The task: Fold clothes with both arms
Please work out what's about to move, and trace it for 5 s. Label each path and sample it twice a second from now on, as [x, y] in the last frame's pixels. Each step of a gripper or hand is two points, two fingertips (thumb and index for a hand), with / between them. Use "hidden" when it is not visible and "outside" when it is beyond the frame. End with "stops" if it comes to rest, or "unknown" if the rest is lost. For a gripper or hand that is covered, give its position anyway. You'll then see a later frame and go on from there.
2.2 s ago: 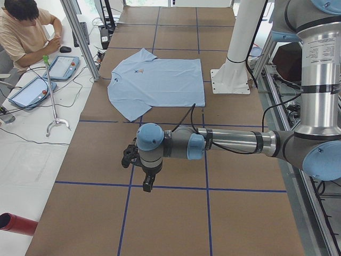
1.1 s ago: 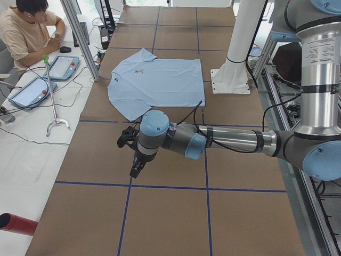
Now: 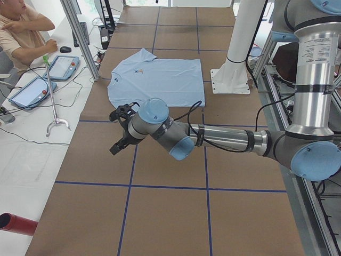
hand on the left: [53, 40]/[56, 42] [53, 39]/[57, 41] [54, 38]/[58, 39] [56, 38]/[60, 39] stops
hand on the right: [9, 23]/[3, 28] [30, 29]/[27, 35] [45, 33]/[44, 39] [51, 34]/[51, 39] [56, 35]/[58, 39] stops
robot's left gripper: [115, 152]/[131, 140] [115, 151]/[131, 139] [115, 151]/[131, 139] [115, 150]/[131, 139] [115, 150]/[131, 139] [115, 150]/[131, 139] [115, 150]/[131, 139] [115, 150]/[131, 139] [115, 151]/[131, 140] [114, 150]/[130, 139] [113, 134]/[127, 123]
robot's right gripper: [156, 5]/[155, 1] [146, 19]/[146, 16] [138, 41]/[139, 36] [140, 50]/[141, 46] [142, 52]/[142, 48] [142, 51]/[142, 51] [138, 51]/[138, 51] [137, 58]/[137, 58] [138, 65]/[138, 64] [137, 68]/[139, 63] [130, 57]/[133, 50]

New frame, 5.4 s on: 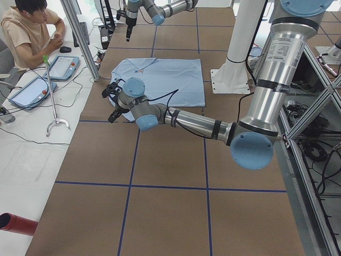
robot's left gripper: [113, 120]/[124, 108] [116, 117]/[124, 106] [126, 117]/[128, 110] [128, 121]/[129, 116] [129, 121]/[130, 117] [131, 121]/[131, 118] [130, 116]/[130, 116] [132, 100]/[132, 100] [138, 92]/[138, 92] [138, 91]/[138, 90] [139, 89]/[141, 81]
robot's right gripper: [128, 41]/[130, 35] [133, 22]/[133, 17] [139, 16]/[138, 11] [140, 15]/[139, 10] [140, 15]/[139, 10] [140, 15]/[139, 10] [140, 15]/[139, 10] [140, 15]/[139, 10] [140, 16]/[139, 11] [140, 16]/[139, 11] [143, 20]/[143, 16]

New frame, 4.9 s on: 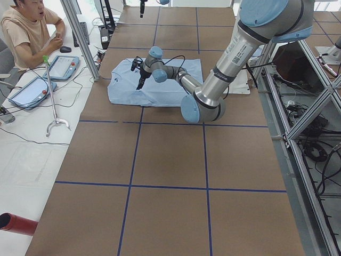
robot's left gripper: [138, 89]/[140, 82] [147, 86]/[151, 76] [164, 89]/[167, 78] [184, 96]/[185, 85] [199, 103]/[198, 95] [203, 107]/[202, 100] [203, 107]/[202, 102] [203, 106]/[203, 102] [203, 103]/[203, 102] stops
robot's right gripper: [142, 19]/[142, 14] [157, 31]/[158, 28] [178, 45]/[181, 42] [192, 53]/[195, 51] [194, 54]/[196, 52] [193, 54]/[196, 52] [193, 54]/[196, 52] [194, 55]/[196, 52] [196, 58]/[198, 55] [198, 59]/[200, 57] [199, 61]/[201, 59]

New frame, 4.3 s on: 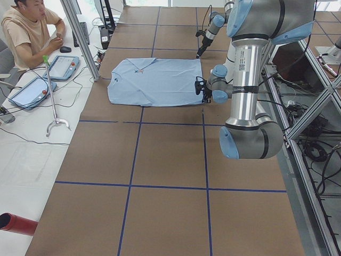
light blue t-shirt: [156, 83] [156, 83] [156, 83] [156, 82] [157, 81] [163, 79] [161, 82] [158, 84] [155, 84] stops
robot's left gripper: [203, 101]/[203, 101] [203, 101]/[203, 101] [203, 101]/[203, 101] [203, 101]/[203, 101] [204, 95]/[204, 95] [213, 70]/[213, 70] [199, 63]/[199, 63] [167, 72]/[167, 72] [145, 84]/[145, 84] [135, 95]/[135, 95] [134, 99]/[134, 99]
robot's right gripper: [197, 59]/[199, 57] [199, 60]/[201, 58] [199, 62]/[201, 60] [199, 61]/[199, 60] [197, 56]/[197, 56] [202, 41]/[202, 41] [191, 39]/[191, 39] [164, 37]/[164, 37] [148, 42]/[149, 42] [140, 53]/[140, 53] [140, 56]/[140, 56]

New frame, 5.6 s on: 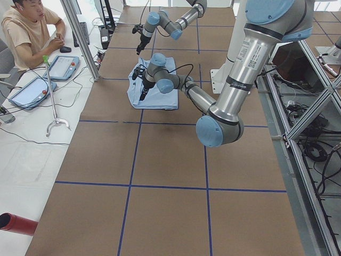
light blue t-shirt: [153, 84] [153, 84] [153, 84] [153, 84] [153, 84] [150, 86] [144, 90] [138, 95] [136, 97] [134, 98] [133, 99]
robot's left gripper: [141, 100]/[145, 92] [163, 104]/[166, 93] [172, 108]/[173, 101] [176, 108]/[176, 103] [178, 106]/[178, 105] [171, 107]/[171, 107] [147, 119]/[147, 119] [115, 120]/[115, 120] [101, 122]/[101, 121] [102, 122]/[107, 118] [104, 119]/[112, 110]
robot's right gripper: [138, 55]/[142, 51] [138, 55]/[143, 49] [138, 55]/[143, 49] [139, 55]/[143, 49] [139, 55]/[144, 49] [139, 54]/[144, 49] [139, 54]/[144, 49] [139, 53]/[144, 48] [140, 52]/[145, 46] [139, 57]/[144, 52] [138, 70]/[144, 67]

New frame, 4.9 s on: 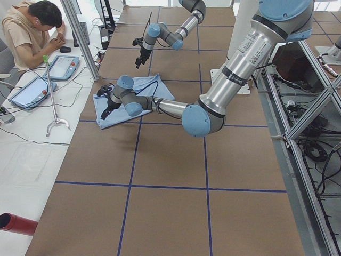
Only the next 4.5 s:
light blue t-shirt: [133, 99] [133, 99] [133, 99] [137, 96] [145, 90] [153, 84] [159, 81] [163, 79] stops
hand on the left: [59, 38]/[64, 41] [58, 38]/[64, 40] [58, 38]/[63, 39] [57, 37]/[62, 39] [55, 36]/[60, 38] [54, 36]/[58, 38] [51, 36]/[55, 38] stops
robot's right gripper: [138, 69]/[143, 65] [142, 78]/[147, 74] [144, 80]/[148, 76] [145, 80]/[147, 78] [149, 75]/[149, 75] [169, 68]/[169, 68] [182, 65]/[182, 65] [183, 67]/[183, 61] [190, 69]/[187, 62] [192, 70]/[190, 65]

